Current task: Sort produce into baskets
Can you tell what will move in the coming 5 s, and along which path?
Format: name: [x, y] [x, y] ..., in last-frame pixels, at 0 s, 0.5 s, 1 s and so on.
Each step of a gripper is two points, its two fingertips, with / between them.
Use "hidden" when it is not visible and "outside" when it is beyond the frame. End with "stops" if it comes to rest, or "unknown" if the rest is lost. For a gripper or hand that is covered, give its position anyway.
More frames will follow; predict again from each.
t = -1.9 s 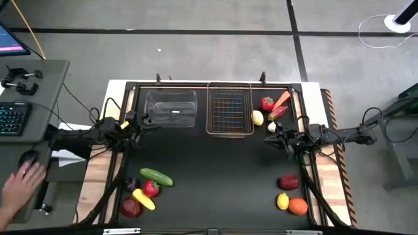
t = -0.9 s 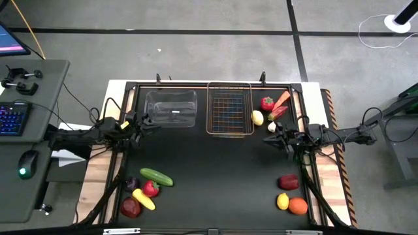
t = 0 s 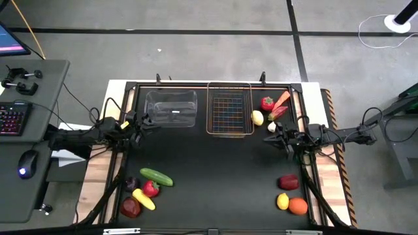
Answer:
robot's right gripper: [263, 141]/[263, 141] [263, 141]/[263, 141] [263, 141]/[263, 141] [263, 141]/[263, 141] [263, 141]/[263, 141] [298, 92]/[298, 92] [288, 88]/[288, 88] [277, 102]/[282, 101] [276, 124]/[287, 125] [270, 124]/[280, 126] [272, 126]/[282, 127]

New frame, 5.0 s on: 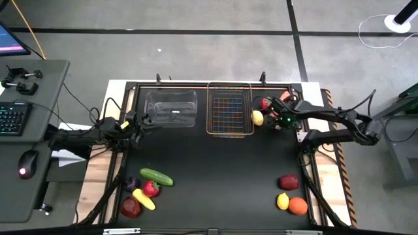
white garlic bulb: [275, 127] hidden hidden hidden [240, 102] [223, 120] [217, 119] stops
robot's right gripper: [272, 126]/[282, 127] [271, 123]/[281, 122] [277, 126]/[282, 126] [264, 90]/[268, 90] [236, 108]/[241, 106] [235, 111]/[240, 104] [283, 172]/[289, 160] [293, 188]/[294, 174] [291, 188]/[289, 173] [285, 182]/[284, 169] [229, 125]/[233, 112]

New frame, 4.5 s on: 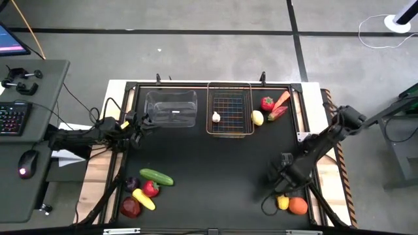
dark red apple: hidden hidden [192, 103] [179, 99] [179, 110] [172, 111] stops
robot's right gripper: [285, 182]/[284, 169] [229, 125]/[233, 112] [178, 110]/[183, 100] [169, 103]/[176, 93] [173, 105]/[182, 95] [182, 88]/[191, 78] [226, 80]/[238, 69] [268, 69]/[286, 64] [277, 90]/[292, 96] [277, 94]/[289, 102] [277, 98]/[287, 106]

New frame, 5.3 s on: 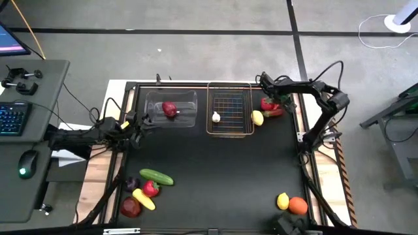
orange carrot: [280, 102] [277, 94] [260, 84] [234, 107] [224, 122] stops
green cucumber: [157, 176] [157, 176] [157, 176] [157, 176] [157, 176] [157, 176] hidden hidden hidden hidden [176, 112]
reddish-purple endive: [273, 113] [275, 118] stops
robot's left gripper: [162, 128]/[162, 128] [162, 128]/[162, 128] [162, 128]/[162, 128] [162, 128]/[162, 128] [162, 128]/[162, 128] [155, 112]/[155, 112] [162, 159]/[160, 165] [164, 176]/[161, 186] [164, 175]/[162, 185] [169, 172]/[168, 178] [190, 112]/[189, 120]
robot's right gripper: [277, 101]/[284, 106] [284, 95]/[287, 96] [256, 84]/[258, 84] [234, 105]/[239, 104] [228, 91]/[230, 87] [232, 109]/[233, 102] [244, 113]/[246, 105] [266, 119]/[267, 108] [268, 126]/[269, 114] [267, 121]/[268, 110] [258, 104]/[263, 94]

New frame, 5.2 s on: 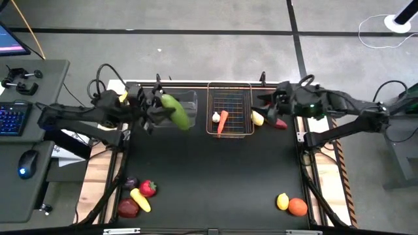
green cucumber: [176, 112] [201, 106] [226, 101] [235, 108] [240, 119] [243, 129] stops
robot's left gripper: [179, 100]/[176, 107] [204, 93]/[205, 98] [235, 87]/[238, 92] [235, 89]/[238, 93] [235, 90]/[240, 98] [231, 111]/[230, 119] [187, 159]/[187, 176] [146, 181]/[148, 198] [146, 177]/[149, 192] [146, 176]/[148, 191] [150, 175]/[153, 189]

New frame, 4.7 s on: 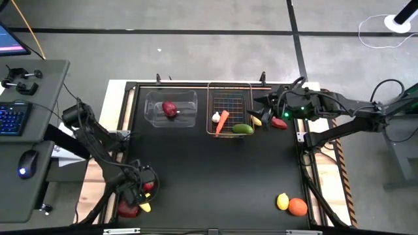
red strawberry: [147, 186] [154, 182] [176, 136] [179, 111] [182, 115] [183, 119] [177, 118] stops
robot's left gripper: [146, 175]/[150, 190] [156, 175]/[159, 188] [181, 118]/[187, 130] [170, 102]/[178, 110] [171, 100]/[180, 112] [185, 108]/[192, 118] [184, 108]/[192, 115] [175, 85]/[180, 88] [179, 82]/[183, 84] [179, 76]/[182, 76] [179, 76]/[182, 76]
robot's right gripper: [248, 110]/[254, 100] [248, 110]/[254, 99] [247, 100]/[255, 90] [248, 97]/[256, 88] [248, 96]/[257, 88] [262, 105]/[273, 98] [275, 93]/[287, 95] [269, 86]/[278, 93] [270, 82]/[280, 88] [265, 92]/[278, 99] [266, 91]/[277, 101]

